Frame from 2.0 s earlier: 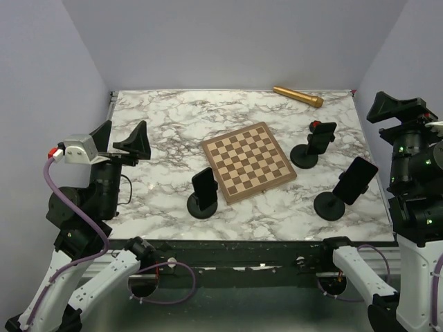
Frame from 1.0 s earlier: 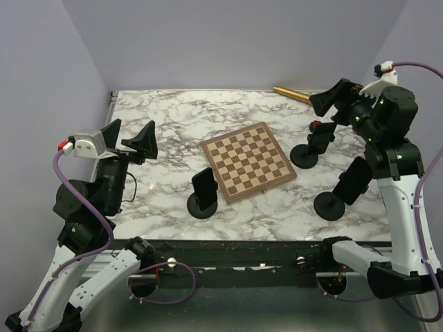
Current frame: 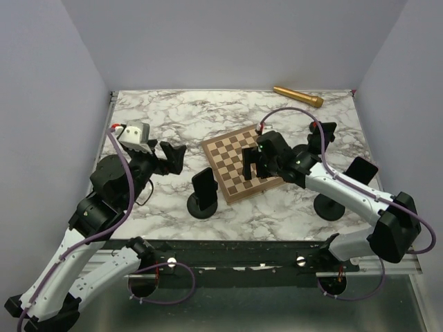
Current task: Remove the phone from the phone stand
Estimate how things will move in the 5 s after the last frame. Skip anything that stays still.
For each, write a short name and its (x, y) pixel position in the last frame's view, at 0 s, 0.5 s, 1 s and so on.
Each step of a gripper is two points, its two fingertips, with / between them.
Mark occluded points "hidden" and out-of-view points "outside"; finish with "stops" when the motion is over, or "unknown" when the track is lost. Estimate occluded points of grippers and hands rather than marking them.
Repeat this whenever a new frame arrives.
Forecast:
robot's left gripper: (159, 140)/(186, 145) (180, 170)/(202, 178) (195, 174)/(211, 181) (194, 172)/(213, 181) (159, 162)/(182, 167) (155, 169)/(178, 170) (156, 173)/(179, 173) (158, 179)/(180, 180) (174, 190)/(191, 193) (191, 194)/(202, 199) (199, 188)/(206, 192)
robot's right gripper: (244, 172)/(266, 168) (242, 179)/(263, 173) (234, 183)/(253, 176) (221, 191)/(235, 181) (200, 185)/(220, 174) (189, 184)/(211, 172) (190, 187)/(213, 176) (192, 187)/(211, 177) (193, 185)/(212, 175) (197, 180)/(215, 170) (196, 180)/(214, 170)

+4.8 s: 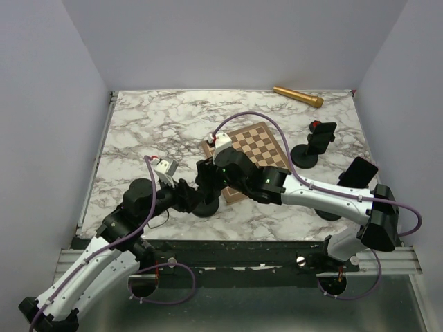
black phone: (210, 184) (210, 184) (210, 184) (210, 184) (210, 184) (209, 183) (208, 183) (212, 175) (217, 167) stops
black phone stand: (205, 197) (205, 197) (205, 197) (205, 197) (205, 198) (205, 197) (204, 198) (206, 190) (210, 182) (211, 183) (210, 185)
robot's left gripper: (195, 189)/(206, 194) (201, 188)/(207, 191) (203, 190)/(208, 193) (203, 190)/(208, 193) (202, 191)/(206, 193) (200, 193)/(204, 195) (198, 190)/(202, 192) (197, 191)/(201, 193) (197, 197)/(199, 198) (199, 187)/(212, 192) (207, 180)/(216, 185)
robot's right gripper: (197, 180)/(214, 170) (196, 180)/(214, 170) (196, 180)/(214, 170) (197, 179)/(214, 169) (199, 179)/(217, 170) (197, 181)/(213, 169) (197, 178)/(213, 167) (196, 178)/(211, 165) (209, 165)/(224, 153) (205, 170)/(220, 160) (204, 171)/(219, 161)

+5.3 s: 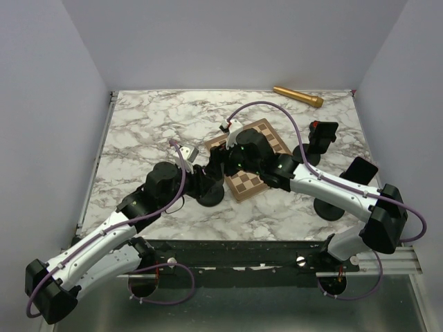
black phone: (217, 167) (215, 169) (212, 171) (209, 173) (208, 174) (206, 173) stops
black phone stand: (210, 185) (208, 186) (206, 187) (201, 189) (198, 190) stops
robot's left gripper: (209, 178)/(216, 181) (210, 178)/(215, 180) (203, 181)/(207, 183) (199, 187)/(204, 188) (199, 189)/(203, 191) (195, 186)/(203, 188) (190, 187)/(205, 191) (192, 184)/(203, 187) (196, 184)/(201, 185) (192, 187)/(197, 188) (193, 187)/(198, 188)
robot's right gripper: (204, 170)/(219, 161) (205, 169)/(220, 160) (201, 172)/(216, 161) (195, 179)/(206, 164) (194, 183)/(201, 166) (192, 176)/(205, 165) (192, 177)/(205, 166) (191, 177)/(204, 167) (189, 175)/(205, 164) (188, 176)/(203, 163) (191, 178)/(200, 163)

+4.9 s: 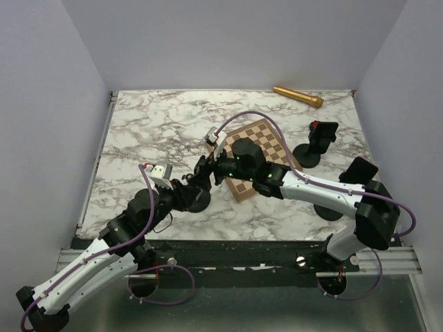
black phone: (204, 174) (206, 172) (207, 171) (206, 173) (206, 175) (206, 175) (206, 176) (204, 181) (202, 182) (204, 180) (210, 170)
black phone stand: (196, 191) (195, 190) (196, 191) (197, 192) (198, 192) (198, 192) (198, 193) (197, 197) (197, 203) stops
robot's left gripper: (193, 187)/(198, 188) (195, 186)/(200, 187) (197, 187)/(202, 188) (198, 187)/(203, 189) (200, 188)/(205, 190) (200, 188)/(205, 190) (200, 190)/(208, 193) (197, 194)/(210, 202) (191, 191)/(208, 200) (184, 185)/(202, 195) (194, 170)/(206, 176)
robot's right gripper: (191, 178)/(202, 163) (192, 179)/(197, 163) (194, 183)/(196, 167) (194, 182)/(197, 167) (191, 183)/(195, 167) (191, 184)/(194, 168) (192, 187)/(193, 171) (189, 197)/(188, 182) (186, 195)/(190, 181) (190, 185)/(197, 173) (202, 153)/(220, 152)

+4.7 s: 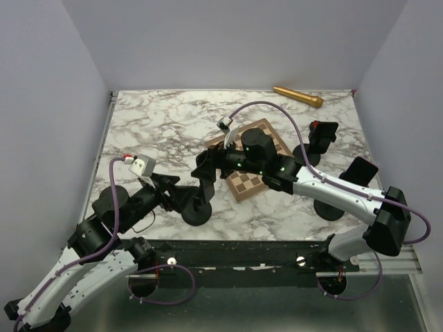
black phone: (206, 177) (212, 165) (217, 157) (212, 149) (196, 134) (176, 122) (178, 131) (182, 133) (186, 139) stops
robot's left gripper: (181, 178)/(198, 187) (200, 161)/(218, 168) (213, 160)/(219, 163) (217, 159)/(217, 159) (193, 144)/(193, 144) (176, 123)/(176, 123) (179, 128)/(179, 128) (181, 134)/(181, 134) (181, 132)/(182, 131) (176, 133)/(183, 129) (179, 110)/(195, 113)
robot's right gripper: (193, 173)/(205, 164) (205, 146)/(222, 147) (209, 142)/(226, 143) (209, 144)/(229, 143) (236, 133)/(259, 134) (237, 137)/(261, 137) (236, 140)/(258, 139) (227, 139)/(250, 138) (218, 140)/(240, 139) (222, 141)/(246, 140) (260, 132)/(286, 134)

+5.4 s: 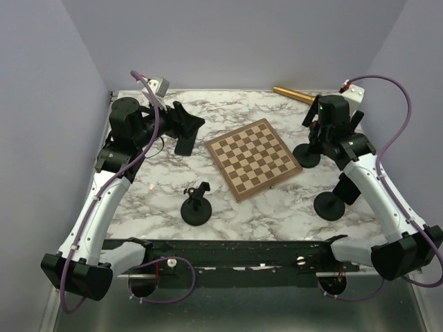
large black phone: (355, 181) (355, 181) (355, 181) (355, 181) (355, 180) (350, 179) (326, 174) (309, 170) (304, 169) stops
black phone stand: (338, 197) (338, 197) (338, 197) (338, 197) (337, 197) (333, 194) (311, 191) (295, 188) (291, 188) stops
robot's left gripper: (189, 114)/(204, 119) (196, 115)/(210, 122) (201, 118)/(215, 125) (204, 120)/(218, 127) (206, 123)/(220, 131) (210, 125)/(223, 133) (241, 147)/(251, 160) (263, 175)/(272, 189) (277, 177)/(288, 185) (279, 178)/(290, 186) (281, 180)/(293, 188)
robot's right gripper: (314, 116)/(339, 126) (320, 114)/(346, 125) (343, 139)/(367, 157) (358, 154)/(384, 172) (350, 164)/(375, 178) (347, 163)/(368, 174) (320, 160)/(341, 167) (296, 158)/(316, 164) (291, 158)/(314, 164) (291, 162)/(315, 166) (294, 162)/(314, 165)

